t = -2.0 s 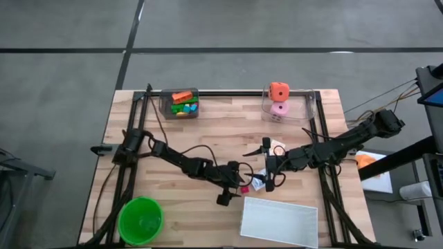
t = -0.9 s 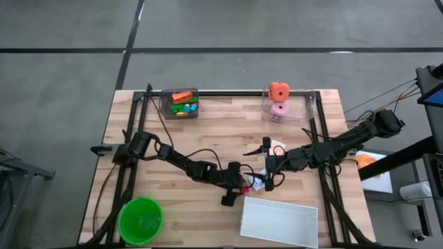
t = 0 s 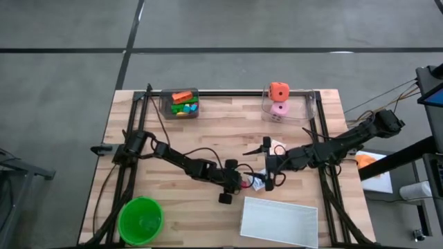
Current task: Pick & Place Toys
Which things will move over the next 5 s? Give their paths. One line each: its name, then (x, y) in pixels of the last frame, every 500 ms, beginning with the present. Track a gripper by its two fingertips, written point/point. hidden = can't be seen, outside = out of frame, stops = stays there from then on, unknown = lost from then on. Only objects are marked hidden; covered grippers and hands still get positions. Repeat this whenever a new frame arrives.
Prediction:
small pink block: (242, 185) (237, 182) (218, 147) (199, 116) (182, 104) hidden hidden hidden hidden (169, 111) (169, 111)
robot's left gripper: (240, 182)/(239, 188) (237, 180)/(236, 186) (226, 160)/(226, 166) (196, 112)/(199, 116) (181, 105)/(185, 108) (179, 102)/(189, 109) (199, 110)/(204, 121) (204, 126)/(206, 140) stops
robot's right gripper: (244, 172)/(243, 155) (260, 169)/(260, 151) (269, 165)/(269, 148) (268, 165)/(267, 148) (267, 164)/(267, 148) (267, 165)/(266, 149) (258, 161)/(260, 146) (261, 142)/(267, 130) (263, 145)/(272, 136) (264, 153)/(276, 148) (273, 155)/(285, 151)

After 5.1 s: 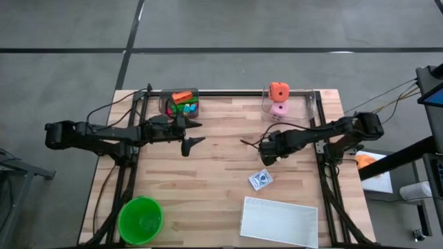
white and orange card box: (276, 150) hidden hidden hidden hidden (242, 151) (237, 153) stops
robot's left gripper: (202, 125)/(205, 138) (202, 126)/(205, 139) (202, 126)/(205, 139) (202, 126)/(205, 139) (202, 126)/(205, 139) (201, 126)/(205, 138) (200, 126)/(204, 139) (200, 127)/(204, 139) (204, 132)/(207, 145) (224, 142)/(229, 154) (231, 142)/(240, 154)
robot's right gripper: (273, 155)/(285, 150) (271, 155)/(278, 148) (255, 148)/(259, 143) (260, 150)/(267, 140) (266, 146)/(270, 141) (245, 150)/(245, 150) (226, 150)/(226, 150) (214, 169)/(215, 157) (226, 168)/(227, 151) (252, 158)/(253, 142) (263, 157)/(264, 142)

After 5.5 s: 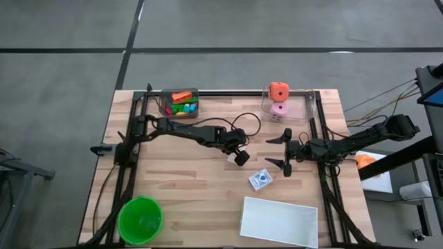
white and orange card box: (236, 154) (232, 152) (220, 150) (219, 149) (211, 148) (206, 147) (206, 147) (206, 147) hidden hidden (221, 146)
robot's left gripper: (235, 145)/(245, 157) (228, 145)/(239, 156) (216, 141)/(229, 152) (214, 145)/(229, 152) (202, 143)/(216, 152) (201, 141)/(217, 148) (201, 145)/(217, 151) (201, 146)/(213, 151) (202, 139)/(212, 147) (212, 134)/(218, 145) (219, 138)/(224, 152)
robot's right gripper: (265, 157)/(266, 142) (265, 160)/(265, 144) (265, 160)/(265, 145) (266, 163)/(265, 148) (266, 166)/(266, 150) (266, 166)/(266, 150) (267, 167)/(266, 151) (266, 165)/(266, 150) (265, 163)/(266, 148) (262, 157)/(264, 144) (247, 154)/(251, 144)

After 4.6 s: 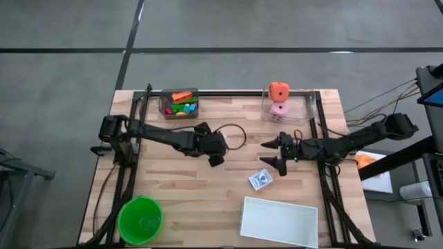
white and orange card box: hidden (221, 146) (224, 148) (226, 148) (228, 155) (234, 172) (246, 188) (262, 203) (273, 211) (270, 210) (269, 208)
robot's left gripper: (214, 134)/(219, 146) (222, 140)/(226, 153) (226, 143)/(230, 156) (227, 143)/(231, 157) (224, 146)/(229, 163) (207, 145)/(209, 159) stops
robot's right gripper: (260, 157)/(262, 145) (243, 153)/(247, 143) (230, 153)/(234, 144) (230, 151)/(232, 148) (230, 154)/(231, 153) (230, 169)/(230, 167) (252, 191)/(251, 188) (271, 206)/(270, 203) (274, 217)/(273, 215) (273, 220)/(272, 209) (264, 211)/(265, 199)

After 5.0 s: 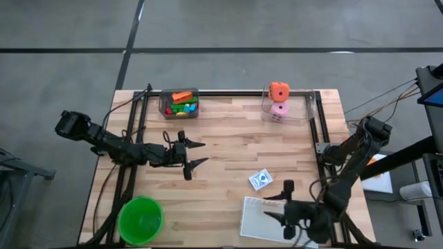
blue and white card box: (260, 179) (260, 179) (260, 179) (260, 179) (259, 179) (255, 177) (250, 175) (246, 168) (245, 157) stops
robot's left gripper: (206, 145)/(208, 159) (206, 145)/(208, 159) (212, 149)/(214, 162) (234, 140)/(238, 152) (229, 142)/(233, 155) (227, 139)/(231, 151) (226, 140)/(230, 151) (226, 140)/(230, 151) (227, 144)/(229, 156) (230, 145)/(233, 160) (239, 149)/(243, 165)
robot's right gripper: (264, 211)/(265, 199) (258, 228)/(254, 216) (271, 194)/(268, 182) (273, 166)/(273, 156) (273, 162)/(273, 157) (269, 168)/(269, 168) (263, 175)/(263, 175) (250, 154)/(250, 153) (244, 153)/(244, 153) (254, 154)/(254, 151) (255, 164)/(254, 147)

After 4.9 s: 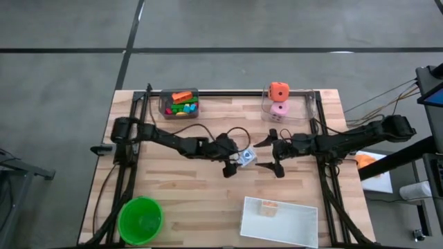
blue and white card box: (246, 156) (247, 156) (246, 153) (235, 142) (227, 137) (227, 138) (228, 141) (229, 143) (228, 141) (227, 147) (232, 154)
robot's left gripper: (238, 148)/(242, 164) (241, 151)/(246, 167) (236, 149)/(241, 160) (227, 139)/(232, 151) (218, 134)/(225, 145) (223, 137)/(230, 149) (224, 139)/(231, 151) (224, 140)/(230, 153) (224, 138)/(230, 151) (222, 142)/(228, 159) (207, 149)/(207, 164)
robot's right gripper: (255, 163)/(254, 147) (256, 166)/(254, 150) (257, 168)/(255, 152) (256, 168)/(254, 151) (254, 161)/(254, 146) (250, 148)/(251, 137) (240, 147)/(244, 138) (229, 148)/(233, 139) (229, 144)/(230, 142) (228, 148)/(228, 146) (231, 155)/(231, 153)

